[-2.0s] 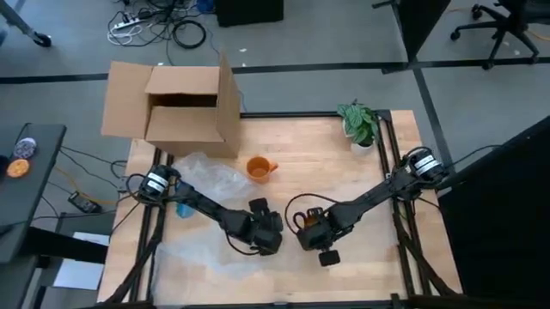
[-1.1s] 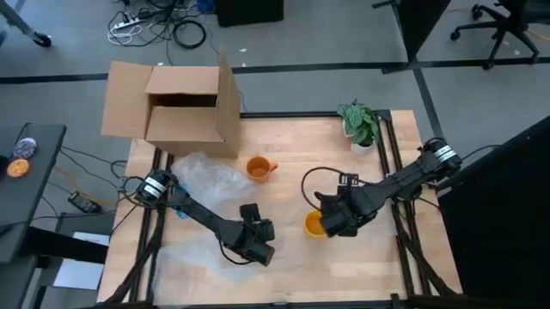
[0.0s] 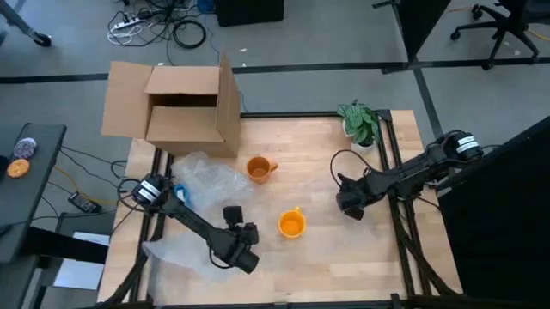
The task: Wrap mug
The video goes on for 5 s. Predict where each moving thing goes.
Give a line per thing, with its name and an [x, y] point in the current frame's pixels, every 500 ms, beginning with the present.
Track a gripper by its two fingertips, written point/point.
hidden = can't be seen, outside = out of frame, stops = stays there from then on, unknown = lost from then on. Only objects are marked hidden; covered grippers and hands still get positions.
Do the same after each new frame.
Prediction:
bubble wrap sheet: [256, 238] [253, 239] [249, 242] [254, 253] [254, 260] stops
left gripper: [243, 234]/[240, 233] [246, 235]/[242, 233] [248, 236]/[245, 234] [253, 239]/[250, 237] [263, 233]/[260, 232] [281, 223]/[278, 221] [282, 224]/[277, 221] [279, 222]/[269, 219] [268, 231]/[258, 224] [277, 234]/[268, 222] [279, 235]/[271, 221]
right gripper: [351, 199]/[353, 203] [324, 209]/[326, 213] [298, 221]/[299, 227] [297, 234]/[299, 239] [298, 243]/[300, 249] [300, 248]/[302, 254] [298, 244]/[301, 250] [288, 228]/[290, 232] [289, 224]/[291, 229] [290, 222]/[292, 227] [292, 221]/[294, 225]

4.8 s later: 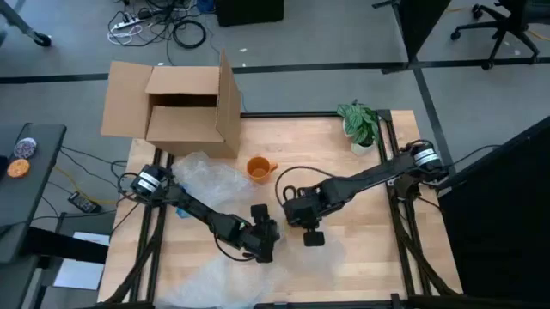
left gripper: [279, 235]/[271, 221] [279, 235]/[271, 221] [265, 229]/[260, 214] [268, 227]/[263, 211] [271, 232]/[266, 216] [278, 238]/[274, 222] [282, 240]/[280, 222] stops

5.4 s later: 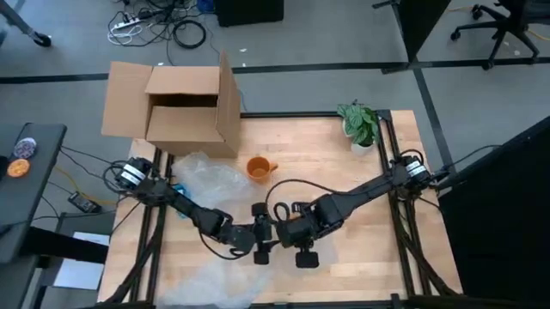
right gripper: [291, 233]/[293, 238] [290, 228]/[292, 233] [289, 223]/[291, 228] [288, 223]/[290, 227] [288, 224]/[290, 228] [288, 225]/[290, 229] [290, 223]/[292, 227] [291, 221]/[293, 225] [291, 218]/[292, 223] [295, 220]/[297, 224] [296, 219]/[298, 224]

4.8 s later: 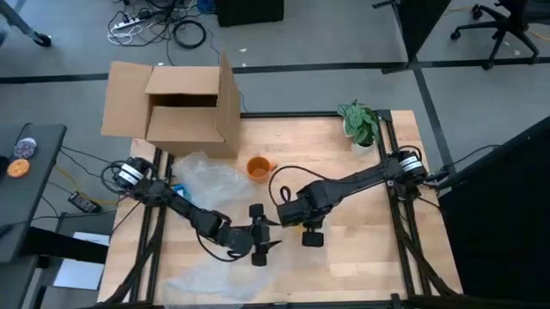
right gripper: [296, 218]/[297, 223] [297, 221]/[299, 226] [298, 224]/[300, 228] [299, 227]/[301, 231] [300, 222]/[302, 227] [304, 224]/[306, 229] [303, 225]/[304, 230] [300, 227]/[302, 231] [301, 225]/[302, 229] stops

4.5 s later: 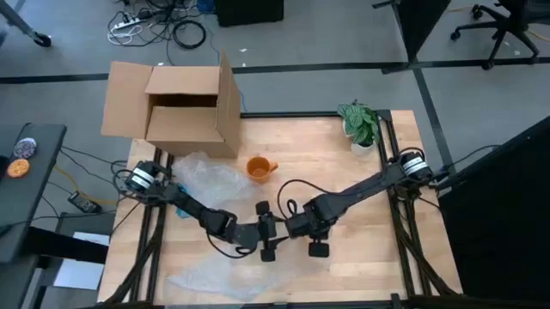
yellow mug: hidden hidden hidden [309, 226] [308, 228] [307, 230] [308, 229] [307, 232] [307, 227] [308, 220] [308, 212]
left gripper: [290, 237]/[287, 221] [290, 237]/[287, 221] [290, 237]/[287, 221] [290, 237]/[287, 221] [290, 237]/[287, 221] [290, 237]/[287, 221] [290, 237]/[287, 221] [287, 238]/[285, 221] [281, 230]/[276, 218] [274, 221]/[265, 214] [267, 212]/[254, 210]
right gripper: [303, 228]/[305, 233] [305, 225]/[307, 230] [306, 222]/[308, 227] [306, 220]/[309, 226] [305, 220]/[308, 225] [302, 221]/[306, 226] [302, 221]/[306, 226] [301, 230]/[306, 233] [303, 227]/[309, 227] [306, 220]/[313, 218] [309, 214]/[316, 208]

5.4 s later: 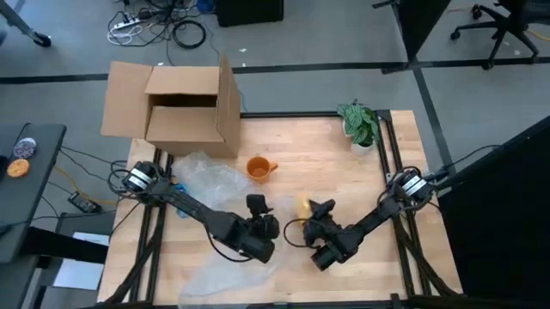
yellow mug: [306, 209] [306, 209] [304, 209] [307, 214] [307, 216] [306, 217] [301, 216] [299, 214] [300, 199] [310, 189] [322, 180]
bubble wrap sheet: [250, 251] [250, 251] [250, 251] [256, 256] [259, 259] [263, 261] [261, 261] [258, 258] [260, 247] [265, 240] [271, 234]
left gripper: [273, 209]/[260, 206] [283, 218]/[270, 213] [293, 185]/[286, 186] [299, 204]/[294, 203] [302, 212]/[298, 210] [302, 216]/[298, 214] [295, 216]/[289, 214] [277, 216]/[267, 213] [271, 218]/[257, 216] [274, 227]/[260, 224] [278, 236]/[265, 233]
right gripper: [306, 217]/[314, 210] [306, 215]/[315, 207] [310, 215]/[323, 211] [321, 220]/[327, 209] [320, 224]/[323, 211] [312, 222]/[316, 212] [308, 218]/[312, 210] [306, 215]/[311, 206] [305, 202]/[310, 192] [312, 193]/[317, 185] [320, 186]/[326, 180]

